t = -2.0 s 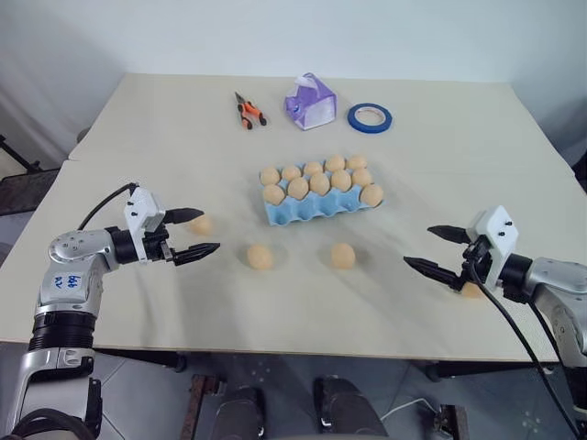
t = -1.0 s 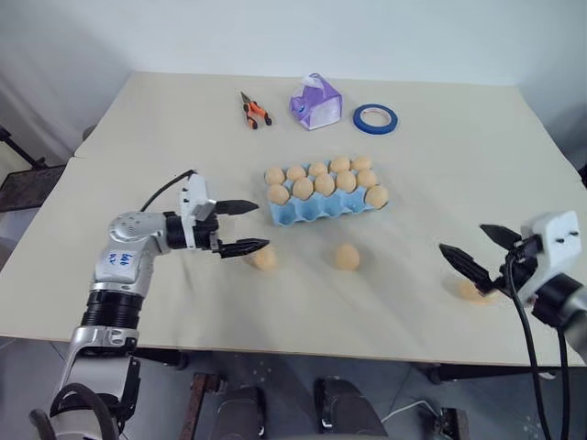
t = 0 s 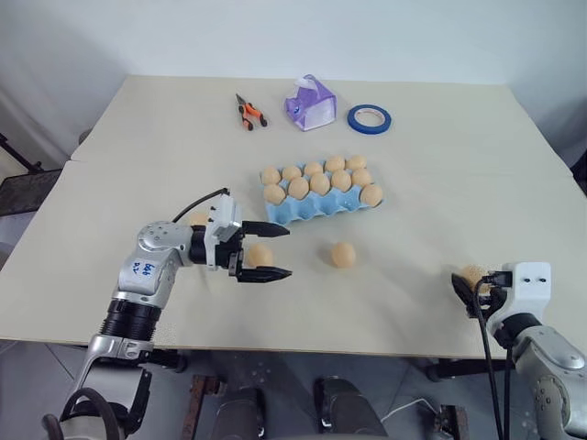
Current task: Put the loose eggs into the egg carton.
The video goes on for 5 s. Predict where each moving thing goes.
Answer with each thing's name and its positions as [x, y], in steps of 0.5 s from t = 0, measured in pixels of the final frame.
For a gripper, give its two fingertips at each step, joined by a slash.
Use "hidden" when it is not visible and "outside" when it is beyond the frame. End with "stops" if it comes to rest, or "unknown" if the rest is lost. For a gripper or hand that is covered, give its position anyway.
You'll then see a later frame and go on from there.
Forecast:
brown egg: [473, 278] [425, 243] [368, 202] [344, 190] [348, 197] [348, 198] [348, 198] [348, 198] [347, 199] hidden hidden
brown egg: [343, 255] [342, 255] [341, 255] [340, 255] [341, 256] [342, 256] [342, 256] [344, 249] [340, 221] [327, 192] [323, 201]
left gripper: [291, 232]/[293, 273] [270, 226]/[279, 263] [246, 216]/[262, 251] [235, 212]/[257, 245] [229, 211]/[251, 243] [217, 219]/[237, 251] [201, 236]/[219, 268] [187, 237]/[208, 269] [190, 234]/[213, 266] [195, 230]/[218, 262] [191, 232]/[215, 262]
right gripper: [452, 273]/[489, 274] [411, 242]/[439, 239] [355, 204]/[380, 196] [327, 190]/[353, 175] [343, 216]/[373, 193] [368, 259]/[395, 230] [346, 266]/[371, 239] [327, 256]/[350, 236] [326, 225]/[349, 212] [313, 195]/[338, 180] [310, 210]/[336, 184]

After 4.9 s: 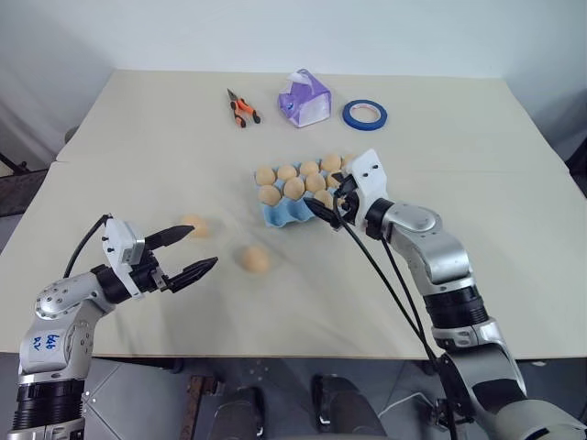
brown egg: [256, 259] [258, 259] [262, 258] [263, 256] [269, 255] [303, 220] [320, 195] [311, 203] [308, 206] stops
brown egg: [194, 226] [194, 226] [200, 224] stops
left gripper: [195, 227]/[218, 258] [174, 249]/[203, 274] [207, 247]/[238, 272] [238, 245]/[268, 266] [259, 245]/[281, 259] [294, 212]/[313, 222] [310, 189]/[333, 198] [305, 185]/[336, 200] [250, 225]/[281, 244] [174, 235]/[208, 249] [177, 209]/[210, 221]
right gripper: [304, 198]/[331, 174] [338, 258]/[354, 223] [357, 272]/[367, 234] [362, 280]/[372, 241] [360, 281]/[373, 241] [361, 278]/[375, 239] [361, 274]/[376, 237] [360, 272]/[377, 236] [361, 271]/[377, 235] [358, 268]/[374, 232] [355, 266]/[370, 229]

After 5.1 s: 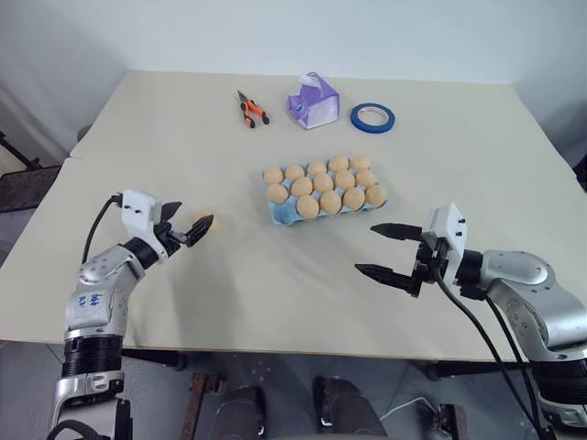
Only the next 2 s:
brown egg: [204, 223] [214, 211] [256, 184] [270, 199] [280, 207]
left gripper: [182, 203]/[214, 214] [205, 205]/[230, 215] [248, 173]/[269, 188] [257, 165]/[277, 188] [249, 180]/[268, 208]

